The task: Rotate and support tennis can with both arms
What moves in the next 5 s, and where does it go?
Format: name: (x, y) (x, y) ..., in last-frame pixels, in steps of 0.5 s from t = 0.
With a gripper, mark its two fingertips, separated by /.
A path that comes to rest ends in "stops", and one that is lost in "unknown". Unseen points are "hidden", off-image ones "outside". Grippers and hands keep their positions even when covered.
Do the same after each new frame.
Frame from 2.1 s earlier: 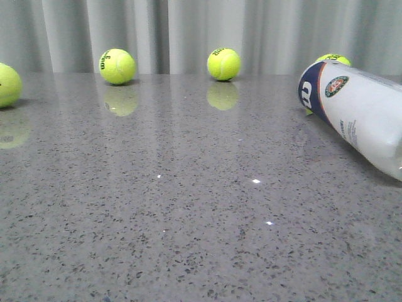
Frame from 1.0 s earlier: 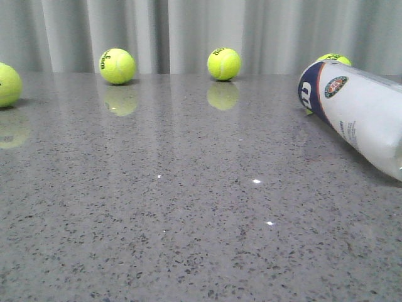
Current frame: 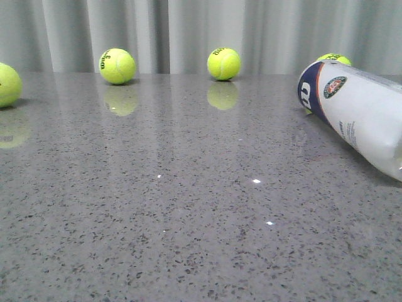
white and blue tennis can: (362, 112) (362, 112) (348, 88) (330, 59) (300, 44) (220, 89) (211, 103) (210, 103) (209, 99) stops
robot's right gripper: outside outside (355, 86)/outside (356, 86)/outside (279, 16)/(306, 15) (234, 84)/(231, 68) (225, 96)/(222, 79) (225, 99)/(222, 77) (219, 34)/(232, 18) outside outside

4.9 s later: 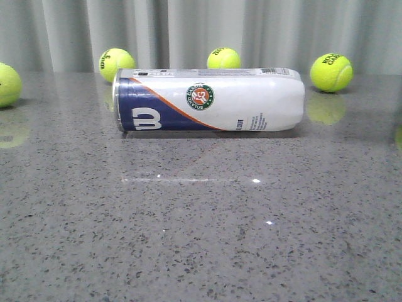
white and blue tennis can: (209, 99) (209, 100) (208, 98) (208, 99) (208, 99) (207, 97) (208, 99) (208, 98) (208, 99) (218, 83) (178, 4)
robot's left gripper: outside outside outside outside outside outside outside (48, 70)/(76, 34) (127, 88)/(151, 54) (173, 55)/(175, 50) outside

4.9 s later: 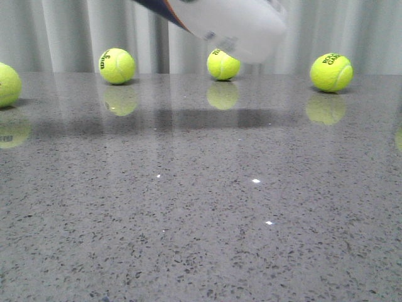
white and blue tennis can: (198, 4) (97, 0) (88, 27) (61, 40) (36, 45) stops

